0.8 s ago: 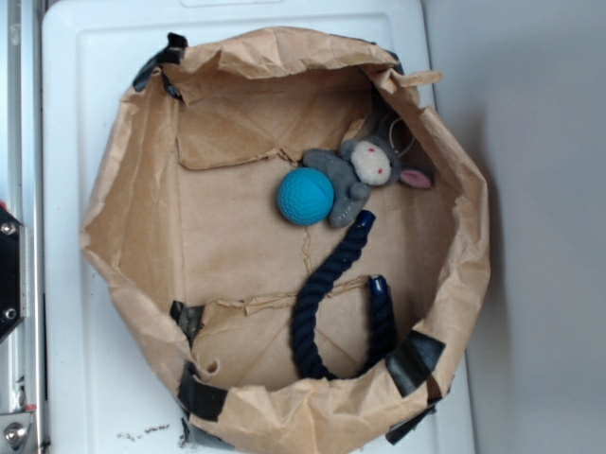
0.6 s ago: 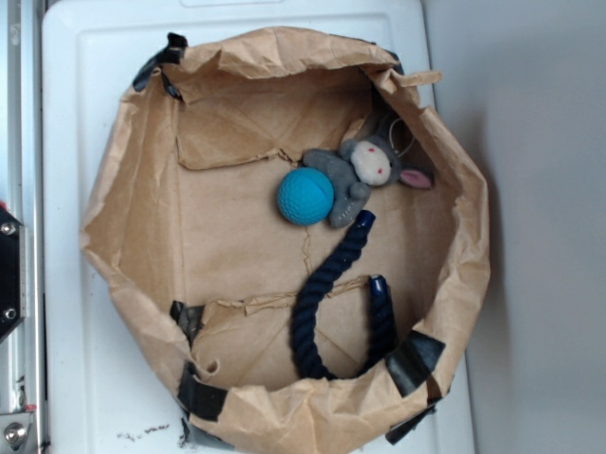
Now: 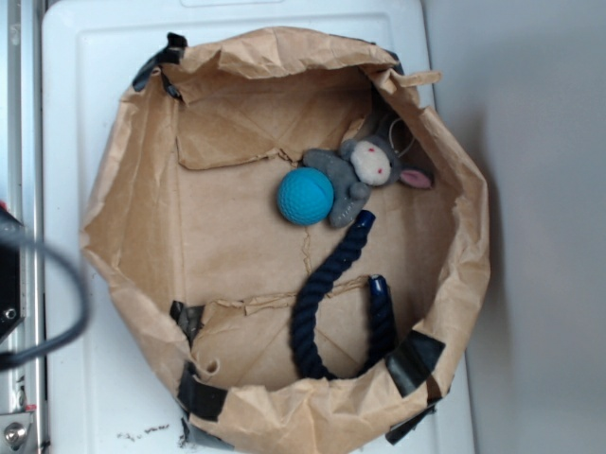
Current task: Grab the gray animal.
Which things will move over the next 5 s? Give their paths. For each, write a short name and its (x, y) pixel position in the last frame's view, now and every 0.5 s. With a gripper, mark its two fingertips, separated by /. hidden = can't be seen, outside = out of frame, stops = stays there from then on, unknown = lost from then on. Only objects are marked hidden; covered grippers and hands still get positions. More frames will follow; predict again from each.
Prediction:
blue dimpled ball: (305, 196) (305, 196) (305, 196) (305, 196) (305, 196) (305, 196) (305, 196) (305, 196) (316, 193) (328, 187) (310, 208)
black robot gripper: outside (170, 184)/(241, 201) (170, 169)/(250, 176) (170, 159)/(254, 161) (201, 153)/(279, 151) (238, 163)/(307, 154) (270, 178)/(331, 163) (311, 190)/(367, 172) (346, 190)/(397, 170) (365, 185)/(413, 163) (347, 190)/(410, 177)

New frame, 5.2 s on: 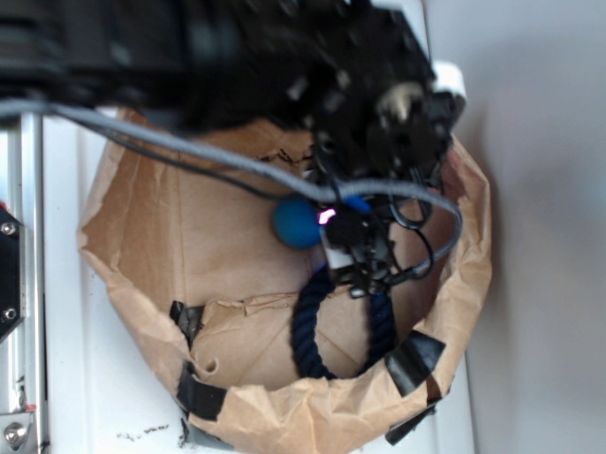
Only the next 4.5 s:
gray plush donkey: hidden (373, 182) (373, 182) (371, 182) (371, 182) (371, 184) (370, 187) (362, 193) (325, 212) (265, 199)
blue dimpled ball: (300, 219) (205, 212) (242, 187) (253, 186) (255, 185) (255, 185) (256, 185) (256, 185) (252, 184) (191, 212)
black robot gripper: (336, 194)/(407, 184) (320, 174)/(399, 173) (324, 156)/(402, 149) (332, 158)/(404, 138) (324, 151)/(390, 128) (334, 164)/(390, 142) (344, 177)/(390, 157) (345, 189)/(384, 171) (311, 201)/(350, 185) (258, 184)/(301, 180)

